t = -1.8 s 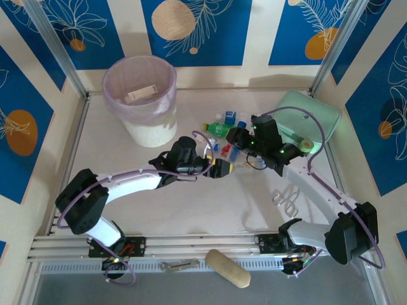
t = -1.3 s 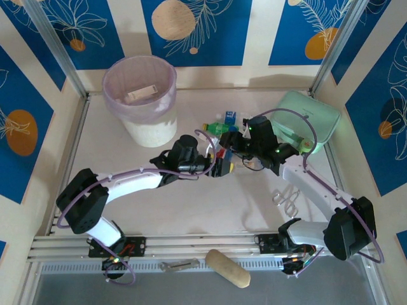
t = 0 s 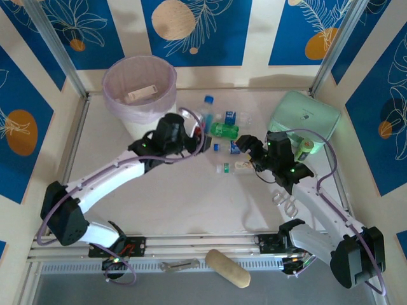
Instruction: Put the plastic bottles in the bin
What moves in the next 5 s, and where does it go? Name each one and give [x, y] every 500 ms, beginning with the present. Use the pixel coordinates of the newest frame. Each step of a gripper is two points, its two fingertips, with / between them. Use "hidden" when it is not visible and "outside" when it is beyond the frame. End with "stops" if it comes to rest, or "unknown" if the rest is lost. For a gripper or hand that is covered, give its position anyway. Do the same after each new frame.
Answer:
clear bottle with red and blue label: [202, 121] [172, 79] [144, 59] [148, 76] [153, 93] stops
clear bottle with green band and white cap: [237, 168] [237, 168] [237, 168] [237, 168] [237, 168] [237, 168] [238, 168] [239, 170] [240, 172] [241, 170] [239, 159]
robot's left gripper: [200, 130]/[210, 135] [147, 74]/[162, 79] [137, 71]/[150, 75] [136, 80]/[149, 83] [132, 81]/[154, 85] [139, 78]/[161, 80] [180, 116]/[197, 120] [186, 145]/[203, 148] [190, 143]/[207, 146] [191, 143]/[207, 145] [196, 145]/[212, 147]
robot's right gripper: [242, 140]/[251, 154] [243, 144]/[252, 158] [248, 145]/[257, 158] [248, 146]/[258, 160] [248, 147]/[258, 160] [246, 150]/[258, 164] [240, 160]/[253, 174] [243, 157]/[253, 173] [243, 158]/[253, 175] [245, 162]/[252, 173] [241, 144]/[250, 153]

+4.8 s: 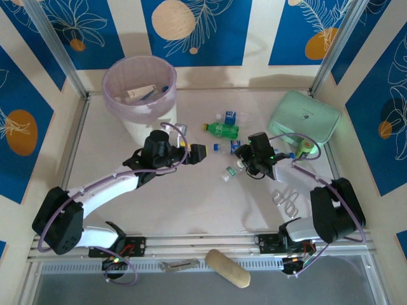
clear bottle with green band and white cap: [240, 166] [236, 149] [217, 152] [214, 152] [211, 152] [194, 128] [170, 88] [145, 74] [138, 77] hidden hidden
robot's left gripper: [191, 143]/[208, 145] [211, 150]/[225, 154] [216, 149]/[228, 154] [214, 148]/[223, 152] [212, 147]/[221, 150] [205, 146]/[215, 150] [175, 88]/[188, 95] [133, 69]/[148, 76] [129, 76]/[143, 82] [123, 75]/[148, 84] [129, 74]/[154, 79]
robot's right gripper: [243, 153]/[250, 163] [237, 131]/[245, 139] [215, 135]/[224, 142] [211, 136]/[219, 142] [213, 132]/[223, 141] [228, 135]/[237, 146] [230, 139]/[240, 151] [232, 139]/[241, 151] [235, 140]/[245, 151] stops

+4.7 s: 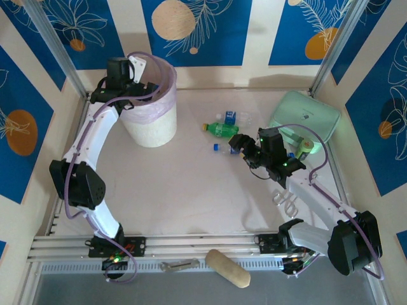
clear bottle with blue label and blue cap: [233, 147] [233, 147] [233, 147] [233, 147] [235, 149] [233, 144] [223, 139] [213, 136] [212, 139] [211, 138] [209, 133]
robot's left gripper: [124, 75]/[148, 83] [142, 77]/[164, 81] [178, 126]/[197, 131] [183, 139]/[202, 142] [185, 140]/[203, 143] [187, 142]/[206, 146] [204, 147]/[220, 152] [205, 145]/[220, 151] [209, 148]/[219, 152] [209, 147]/[218, 151] [205, 146]/[215, 150]
robot's right gripper: [235, 140]/[245, 151] [237, 144]/[247, 157] [242, 147]/[249, 162] [239, 139]/[245, 153] [239, 140]/[243, 153] [237, 138]/[241, 147] [225, 118]/[231, 124] [210, 132]/[216, 137] [208, 134]/[214, 139] [206, 132]/[216, 139] [232, 129]/[240, 139]

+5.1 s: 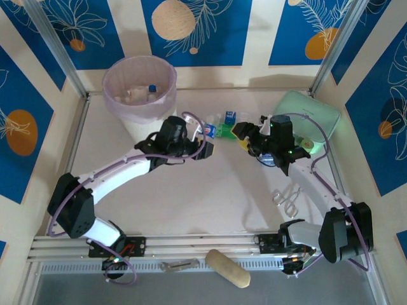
clear bottle with blue label and blue cap: [209, 132] [177, 104] [144, 75] [141, 81] [145, 95] [148, 98] [149, 97] stops
blue-tinted bottle with blue cap: [275, 157] [275, 157] [275, 157] [275, 157] [275, 157] [275, 157] [275, 157] [275, 157] [273, 154] [271, 149] [268, 143]
robot's left gripper: [203, 139]/[214, 144] [164, 84]/[178, 90] [132, 74]/[146, 77] [128, 82]/[150, 85] [121, 75]/[146, 76] [153, 91]/[173, 93] [191, 129]/[209, 134] [199, 144]/[217, 149] stops
robot's right gripper: [235, 129]/[242, 140] [236, 132]/[243, 144] [238, 132]/[245, 144] [240, 131]/[248, 143] [240, 131]/[248, 143] [249, 136]/[257, 149] [280, 148]/[287, 165] [281, 151]/[287, 167] [273, 144]/[279, 160] [267, 144]/[273, 158] [266, 141]/[271, 150]

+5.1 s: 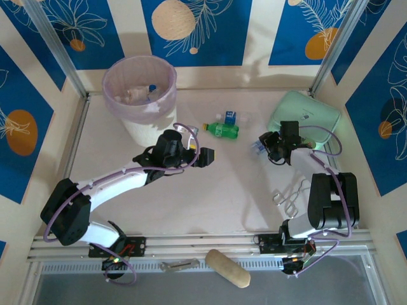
blue-tinted bottle with blue cap: [267, 142] [265, 157] [257, 150] [250, 144] [237, 136] [220, 133] [213, 135] [212, 135] [203, 123] [178, 96] [153, 68]
robot's left gripper: [197, 146]/[215, 150] [197, 146]/[215, 150] [197, 146]/[215, 150] [197, 146]/[215, 150] [206, 151]/[222, 155] [207, 151]/[222, 155] [209, 148]/[224, 153] [211, 147]/[221, 151] [209, 151]/[219, 154] [203, 141]/[213, 145] [157, 80]/[172, 85]
robot's right gripper: [267, 140]/[272, 149] [264, 156]/[270, 164] [263, 157]/[272, 169] [264, 154]/[271, 162] [235, 135]/[242, 142] [215, 133]/[222, 139] [208, 135]/[214, 141] [207, 134]/[213, 140] [217, 130]/[224, 141] [236, 129]/[241, 142] [236, 131]/[242, 144]

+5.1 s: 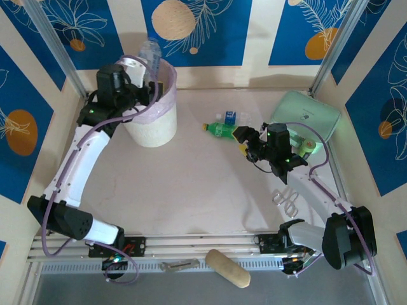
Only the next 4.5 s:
blue-tinted bottle with blue cap: [148, 63] [147, 71] [145, 78] [153, 84] [157, 86] stops
green bottle with yellow cap: [222, 130] [222, 130] [222, 130] [222, 130] [222, 130] [222, 130] [222, 130] [218, 138] [216, 138] [218, 132]
robot's left gripper: [144, 77]/[159, 81] [126, 84]/[141, 86] [128, 87]/[146, 89] [125, 87]/[148, 87] [148, 110]/[166, 108] [168, 137]/[184, 136] [168, 137]/[184, 136] [170, 136]/[186, 135] [170, 139]/[187, 138] [185, 151]/[204, 152]
robot's right gripper: [236, 132]/[243, 144] [239, 135]/[245, 147] [239, 134]/[246, 147] [239, 136]/[247, 148] [222, 127]/[236, 131] [209, 120]/[225, 117] [212, 128]/[227, 121] [211, 141]/[225, 134] [212, 140]/[223, 136] [212, 126]/[224, 129]

